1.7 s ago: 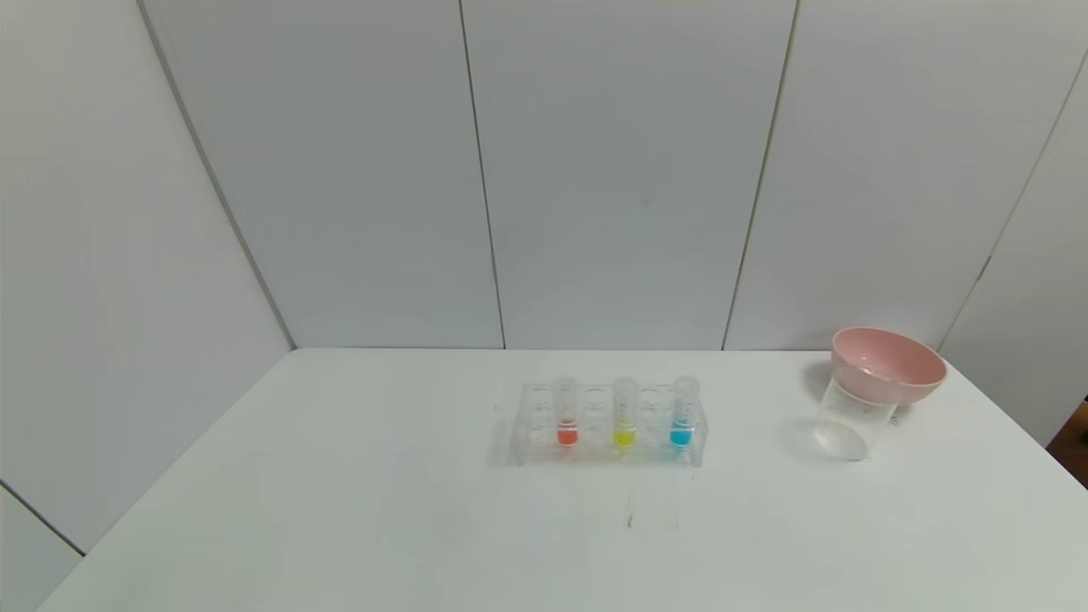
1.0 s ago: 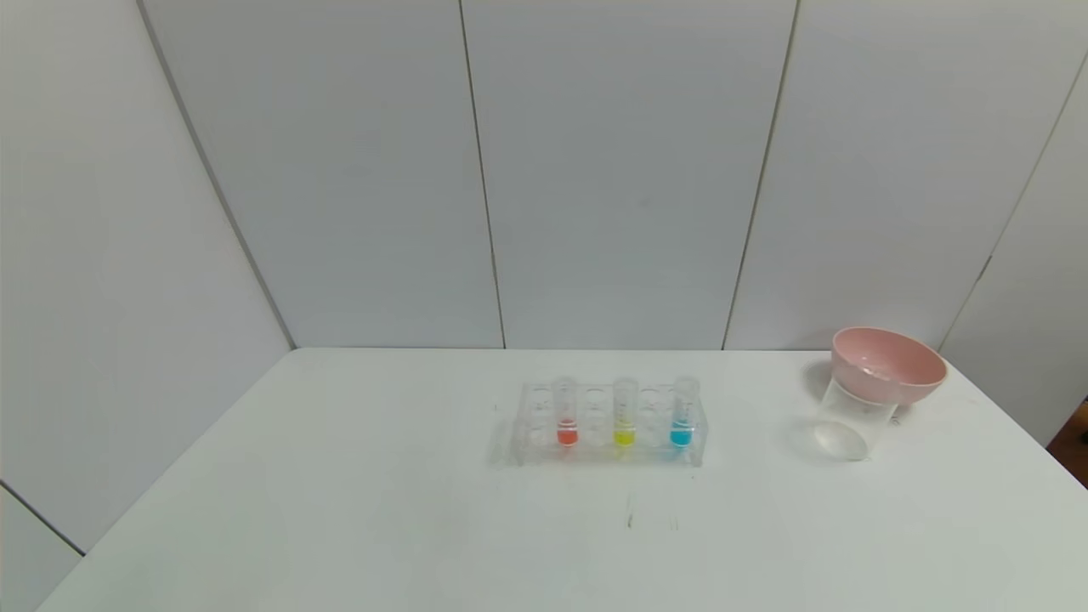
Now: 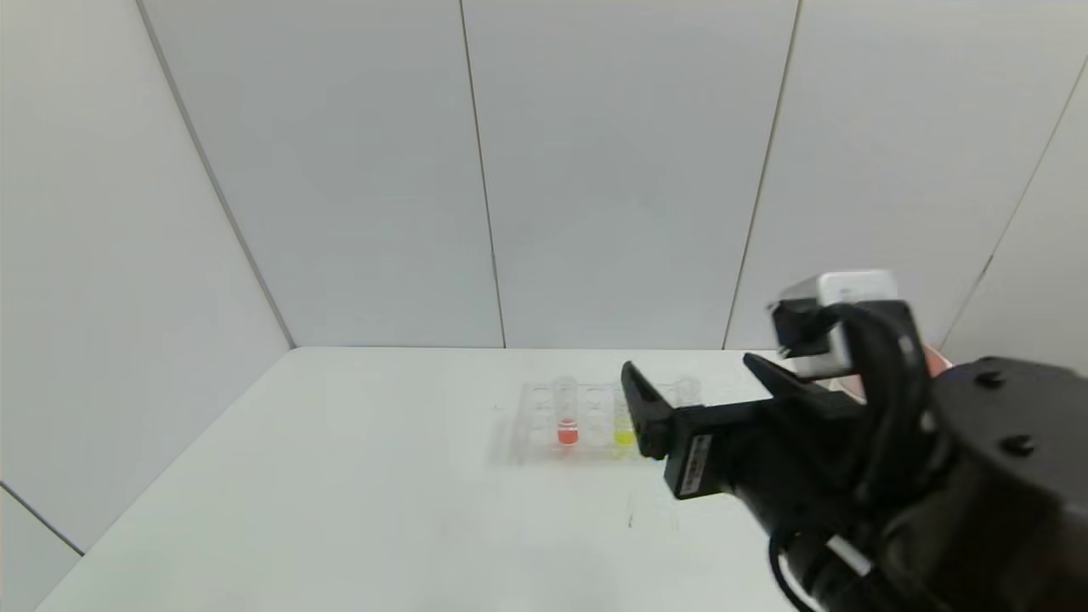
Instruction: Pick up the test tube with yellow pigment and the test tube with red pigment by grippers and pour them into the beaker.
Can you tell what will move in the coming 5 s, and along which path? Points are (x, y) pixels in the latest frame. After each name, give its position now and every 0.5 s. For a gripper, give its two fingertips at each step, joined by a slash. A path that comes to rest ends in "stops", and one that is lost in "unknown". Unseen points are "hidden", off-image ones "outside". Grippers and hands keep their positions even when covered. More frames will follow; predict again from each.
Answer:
robot's right gripper: (637, 366)/(753, 358) (552, 399)/(654, 386) (549, 393)/(632, 388) (541, 396)/(618, 392) (546, 399)/(608, 395) (562, 395)/(582, 394) (562, 393)/(582, 392) (562, 361)/(582, 360) (578, 299)/(602, 300) (784, 239)/(810, 241) (1006, 258)/(1032, 260)

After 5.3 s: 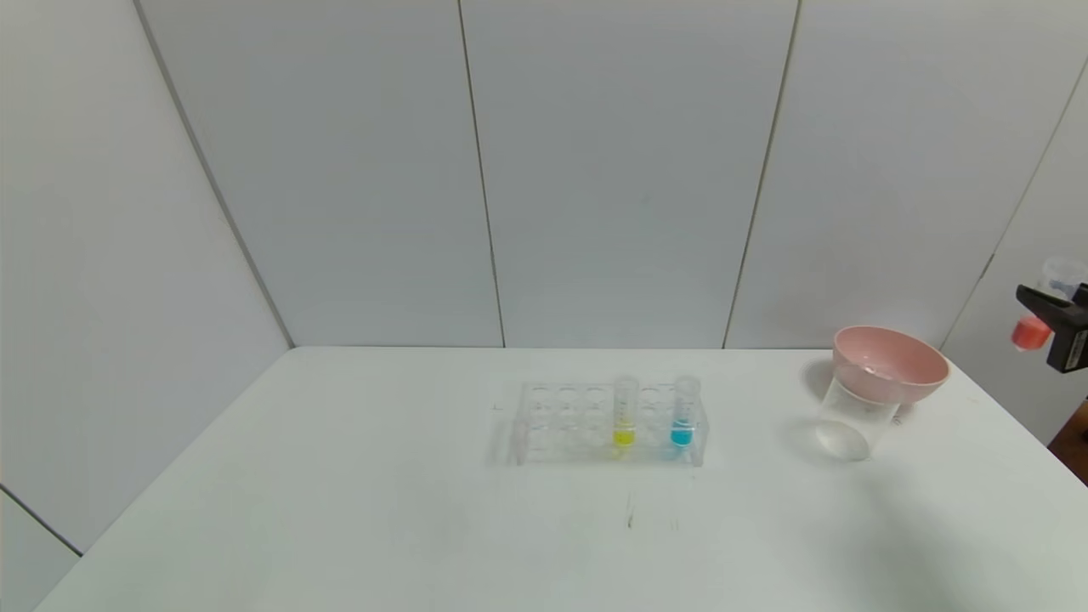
test tube with red pigment: (1047, 306) (995, 335) (955, 337) (946, 332) (939, 326) (941, 321) (942, 323) (942, 325) (937, 328) (938, 323) (938, 318)
robot's right gripper: (1026, 293)/(1051, 287) (973, 331)/(994, 317) (932, 340)/(948, 323) (934, 329)/(947, 311) (923, 333)/(934, 315) (926, 330)/(935, 311) (929, 327)/(938, 308) (928, 330)/(935, 311) (923, 334)/(929, 315) (924, 328)/(930, 309) (925, 325)/(931, 306)

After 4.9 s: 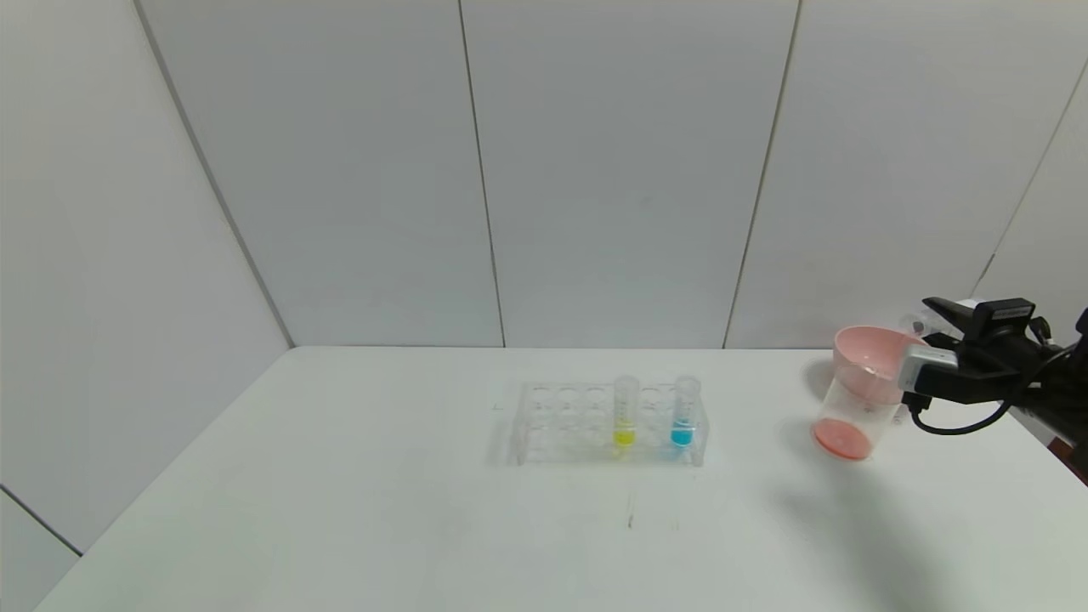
test tube with red pigment: (938, 320) (938, 310) (938, 300) (932, 305) (903, 367) stops
robot's right gripper: (924, 325)/(931, 307) (925, 325)/(931, 307) (926, 310)/(942, 293) (919, 287)/(941, 284) (898, 316)/(934, 315) (901, 287)/(965, 285) (926, 210)/(1012, 215) (805, 353)/(897, 348) (703, 448)/(791, 426) (616, 463)/(700, 440) (595, 437)/(673, 424)

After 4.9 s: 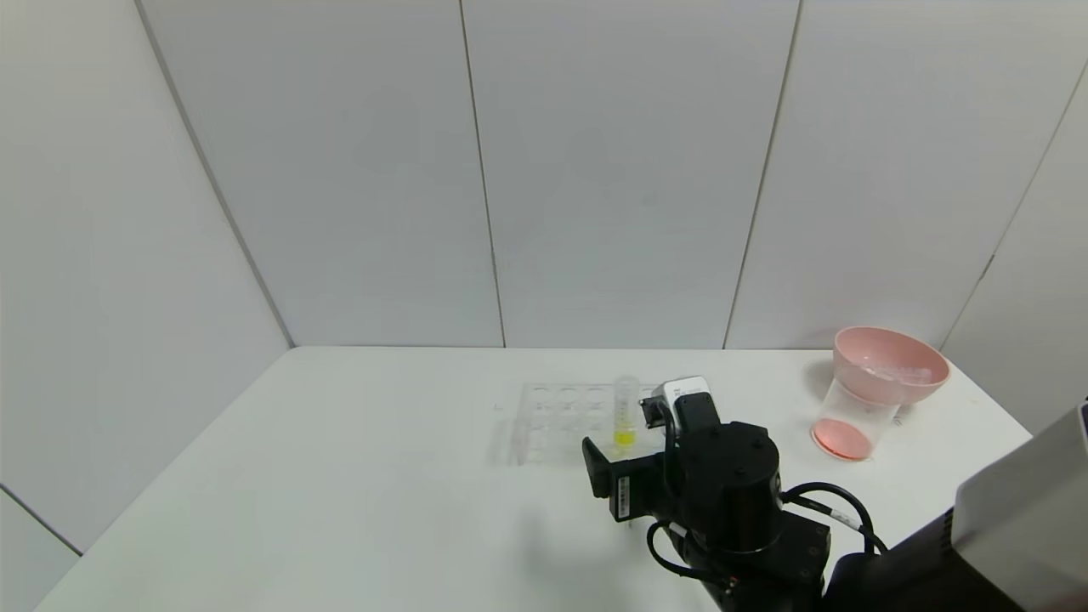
test tube with yellow pigment: (626, 417) (626, 417) (626, 417) (626, 415) (625, 405) (630, 371) (681, 325) (826, 294) (976, 293) (986, 317) (967, 330)
robot's right gripper: (594, 442)/(673, 427) (600, 419)/(673, 410) (598, 420)/(656, 413) (611, 411)/(640, 409) (609, 402)/(629, 400) (611, 376)/(632, 375) (643, 315)/(666, 314) (808, 289)/(833, 288) (971, 294)/(998, 287) (977, 315)/(1001, 302) (950, 339)/(970, 322)

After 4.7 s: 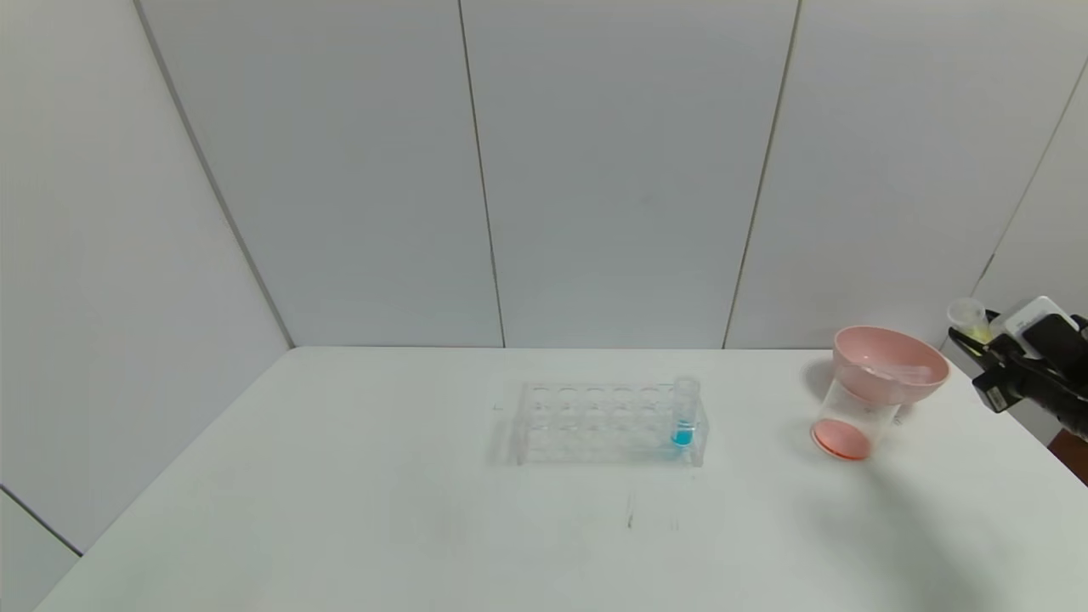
test tube with yellow pigment: (974, 328) (964, 330) (953, 333) (944, 335) (942, 323) (943, 325) (942, 330) (940, 336) (934, 336) stops
robot's right gripper: (961, 332)/(983, 318) (939, 341)/(958, 323) (927, 347)/(944, 329) (926, 342)/(944, 324) (927, 332)/(944, 314) (926, 334)/(940, 315) (928, 341)/(939, 322) (931, 345)/(941, 325) (923, 344)/(932, 325) (916, 342)/(925, 322) (914, 341)/(923, 321)

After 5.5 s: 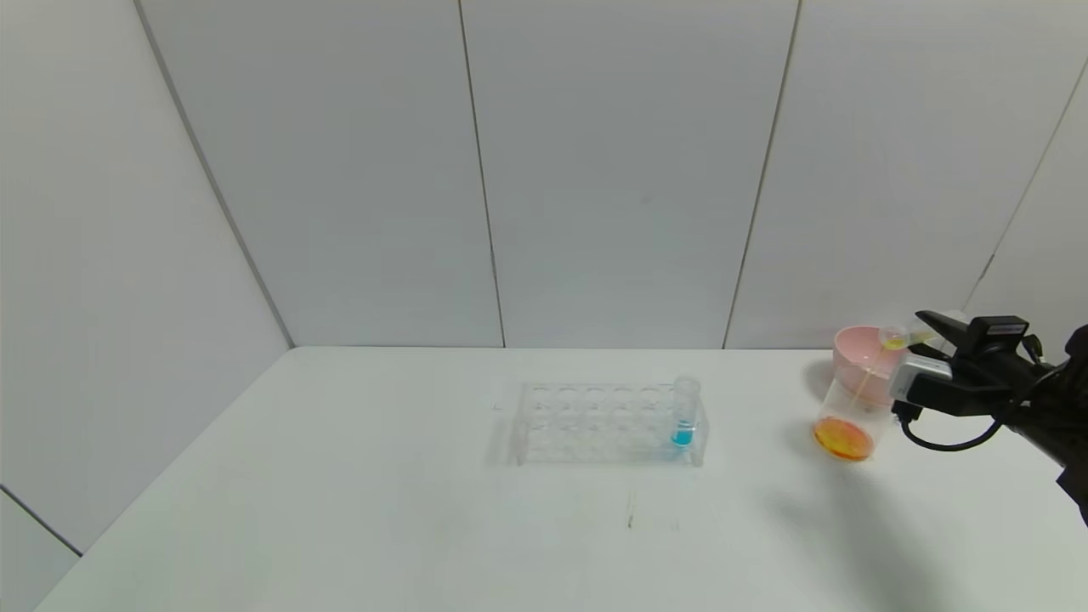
test tube with yellow pigment: (923, 332) (923, 333) (923, 333) (930, 321) (931, 310) (906, 332) (881, 350) (866, 356) stops
robot's right gripper: (913, 339)/(922, 320) (914, 342)/(921, 323) (914, 342)/(921, 323) (921, 331)/(931, 312) (924, 298)/(948, 289) (893, 322)/(925, 318) (879, 324)/(937, 317) (943, 262)/(1026, 253) outside outside outside

